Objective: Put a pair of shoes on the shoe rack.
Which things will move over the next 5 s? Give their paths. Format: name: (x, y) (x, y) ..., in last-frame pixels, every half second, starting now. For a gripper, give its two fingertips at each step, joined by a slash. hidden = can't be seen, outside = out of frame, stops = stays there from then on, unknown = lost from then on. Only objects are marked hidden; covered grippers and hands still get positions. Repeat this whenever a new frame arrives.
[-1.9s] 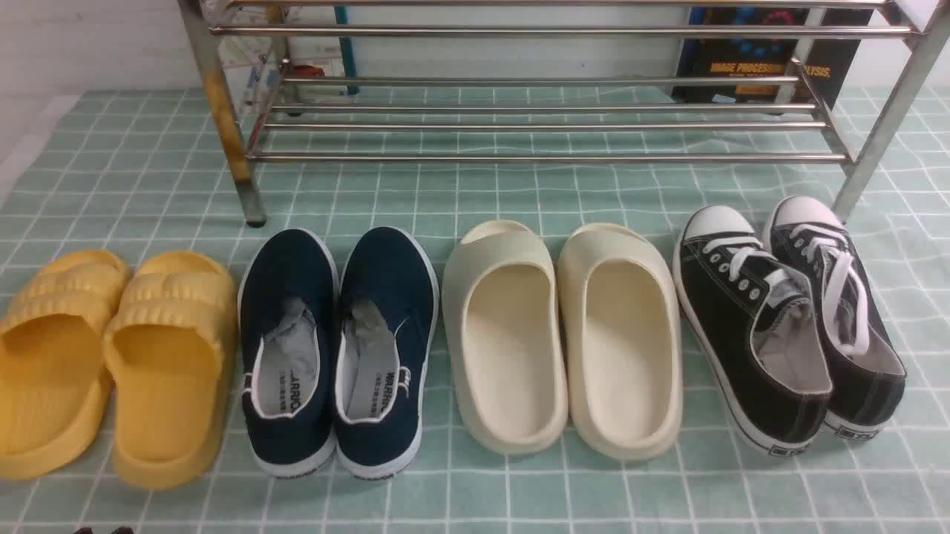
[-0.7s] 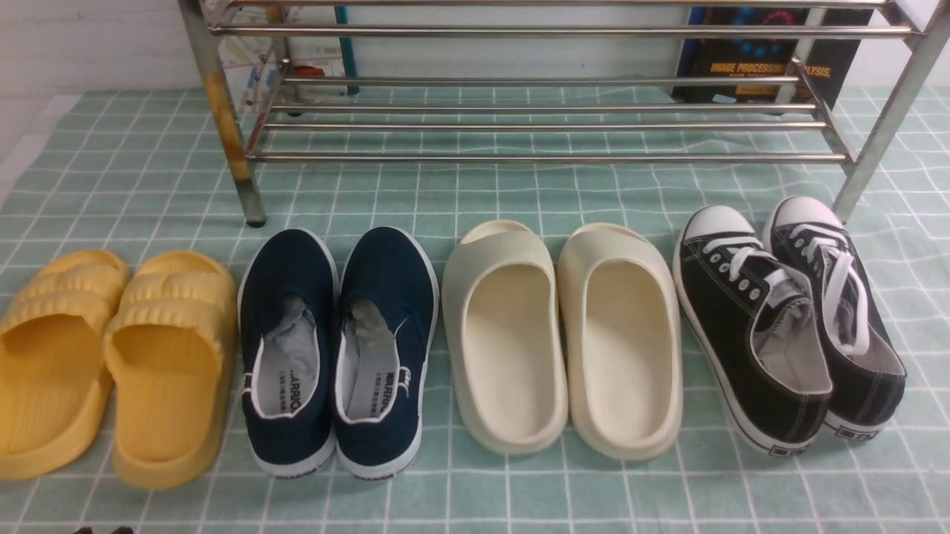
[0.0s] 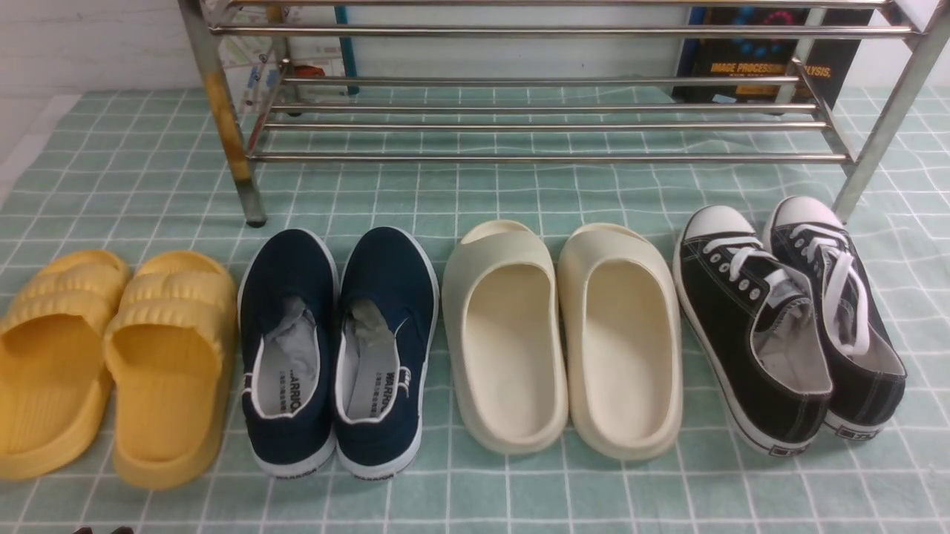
black lace-up sneaker: (751, 329) (751, 329) (751, 329) (751, 329) (769, 314) (797, 263) (727, 171) (704, 131) stops
robot's right gripper: outside outside (809, 323)/(818, 320) (722, 359)/(769, 345) (733, 356)/(734, 355) (758, 293)/(760, 292) (684, 190)/(686, 189) (678, 151)/(681, 151) (663, 129)/(688, 124) (672, 120)/(725, 110) (786, 209)/(840, 195)

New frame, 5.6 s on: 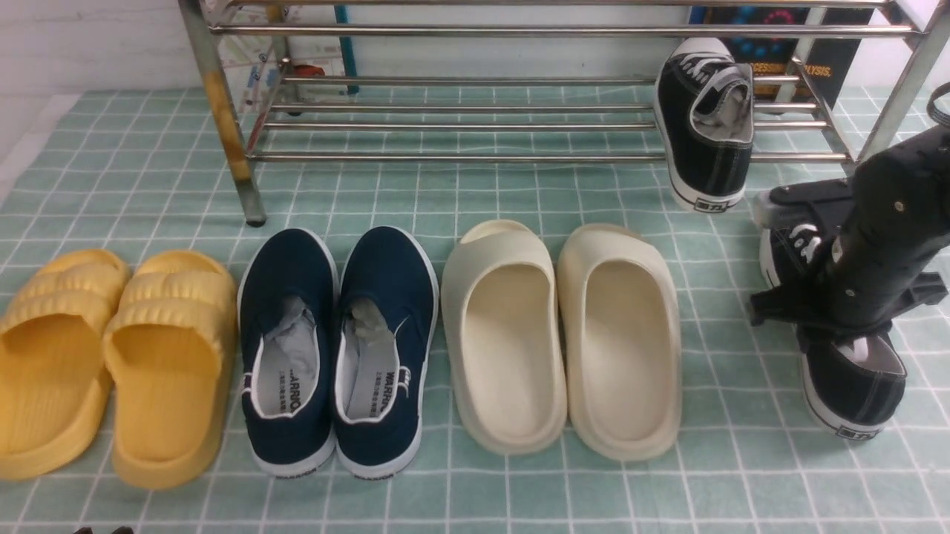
black lace-up sneaker: (833, 316) (872, 262) (830, 159) (802, 141) (797, 131) (797, 131) (796, 129) (799, 131) (813, 138) (810, 132) (810, 131)
robot's right gripper: (799, 343)/(823, 340) (862, 283)/(865, 282) (804, 175)/(807, 175) (777, 152)/(780, 151) (765, 139)/(783, 135) (771, 149)/(806, 137) (785, 178)/(785, 178) (788, 190)/(788, 190) (819, 156)/(819, 155) (806, 113)/(807, 112) (851, 237)/(853, 236)

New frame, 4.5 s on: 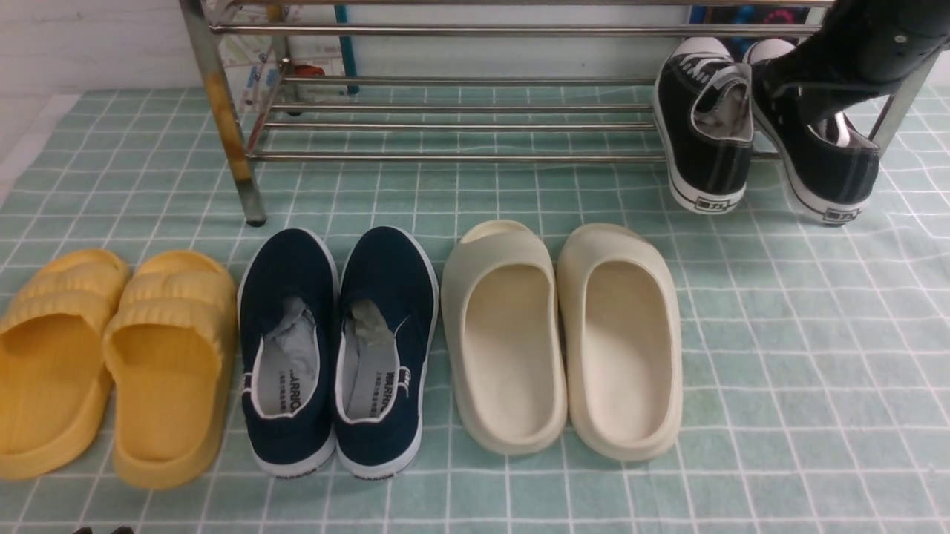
robot's right gripper: (806, 113)/(807, 112) (851, 237)/(853, 236) (818, 171)/(819, 171) (898, 217)/(899, 217) (852, 184)/(854, 184) (888, 135)/(890, 134) outside outside outside outside outside

